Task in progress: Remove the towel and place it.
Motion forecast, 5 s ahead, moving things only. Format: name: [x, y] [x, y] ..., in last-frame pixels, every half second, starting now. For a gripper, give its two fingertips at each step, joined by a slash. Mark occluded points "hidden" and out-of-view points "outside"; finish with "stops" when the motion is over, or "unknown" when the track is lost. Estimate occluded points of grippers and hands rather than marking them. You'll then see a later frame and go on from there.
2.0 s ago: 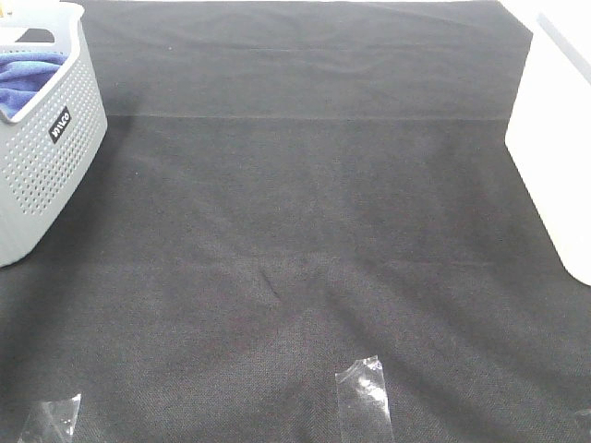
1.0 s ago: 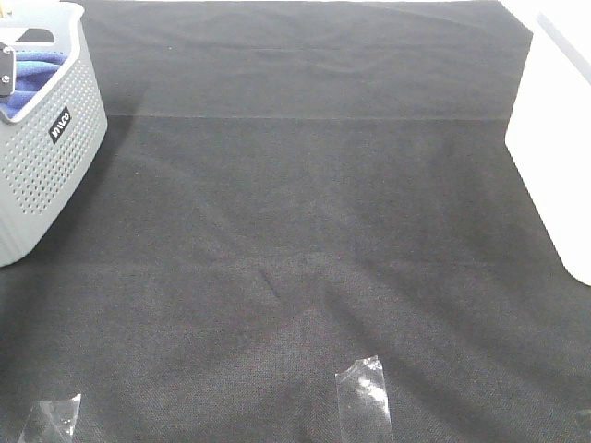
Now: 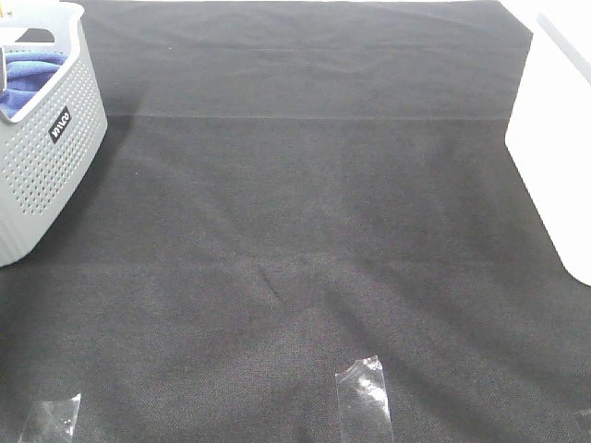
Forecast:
blue towel: [24, 81] [24, 81] [23, 80] [19, 67] [49, 54] [86, 55] [122, 62] [155, 68] [153, 70] [150, 71] [165, 65]
right gripper: outside outside outside outside [563, 198]/[561, 179] [481, 163]/[484, 136] [369, 114]/[379, 78] [263, 70]/[279, 26] [246, 89]/[255, 62] [229, 109]/[231, 97] [275, 83]/[274, 77]

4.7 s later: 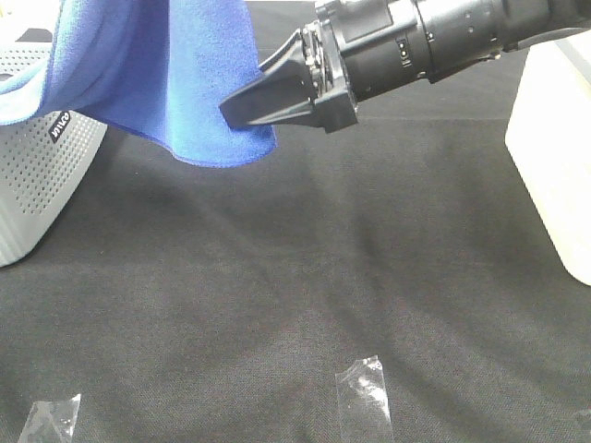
blue towel: [150, 72] [173, 61] [196, 50] [175, 57] [297, 90] [306, 88] [294, 82] [324, 74] [323, 68] [317, 70] [307, 72]
right gripper: [223, 115]/[223, 109] [301, 67]/[300, 61] [379, 18]/[377, 13] outside outside outside outside outside outside outside outside

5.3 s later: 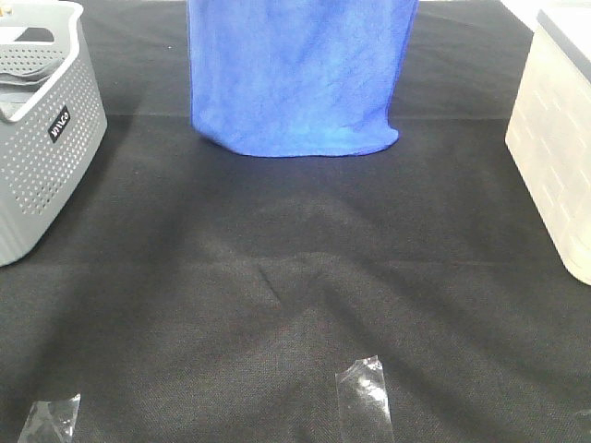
blue towel: [296, 75] [316, 71] [315, 78] [309, 87] [303, 96] [309, 136] [318, 222] [309, 295] [309, 316] [308, 321] [306, 321]
left gripper: outside outside outside outside outside [15, 76]/[9, 81] outside [29, 378]/[24, 383] [91, 425]/[84, 429] outside outside

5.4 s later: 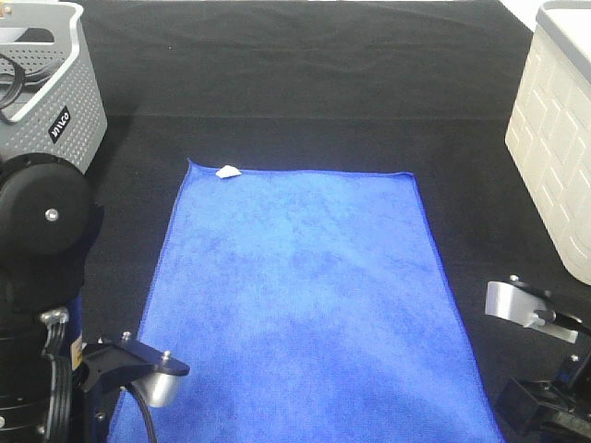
left gripper: outside outside outside [187, 413]/[106, 374] [181, 217]/[110, 208] [194, 180]/[136, 181] [200, 166]/[151, 169] [202, 182]/[157, 184] [203, 184]/[159, 186] [211, 185]/[168, 186] [238, 191]/[188, 184]
right gripper: outside outside outside [495, 319]/[573, 312] [491, 185]/[556, 196] [446, 166]/[501, 174] [412, 152]/[460, 158] [404, 173]/[448, 180] [403, 173]/[448, 182] [398, 179]/[446, 183] [355, 192]/[404, 185]

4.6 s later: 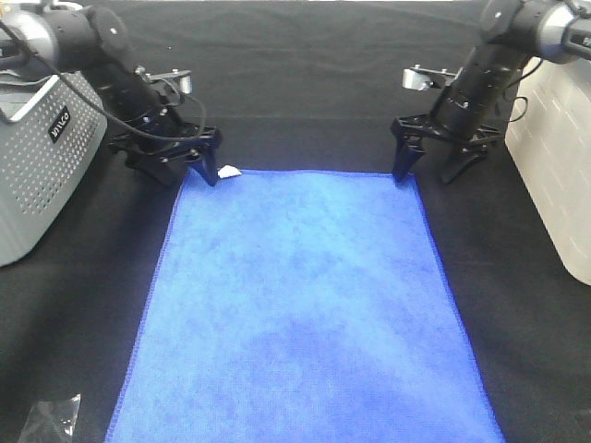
blue towel: [305, 321] [305, 321] [305, 321] [305, 317] [307, 298] [309, 279] [308, 269] [308, 269] [309, 281] [309, 290] [309, 295]
left gripper: [213, 186]/[170, 186] [236, 191]/[191, 184] [228, 192]/[204, 189] [221, 184]/[216, 184] [220, 143]/[215, 143] [219, 101]/[214, 101] [216, 84]/[211, 84] [215, 83]/[209, 83] [217, 101]/[211, 101] [221, 113]/[213, 113] [224, 112]/[208, 110]
right gripper: [397, 181]/[445, 183] [357, 193]/[403, 185] [368, 195]/[395, 188] [377, 187]/[382, 185] [378, 137]/[383, 136] [378, 87]/[384, 86] [377, 66]/[382, 65] [374, 66]/[380, 65] [371, 94]/[377, 93] [368, 112]/[376, 111] [370, 114]/[383, 111]

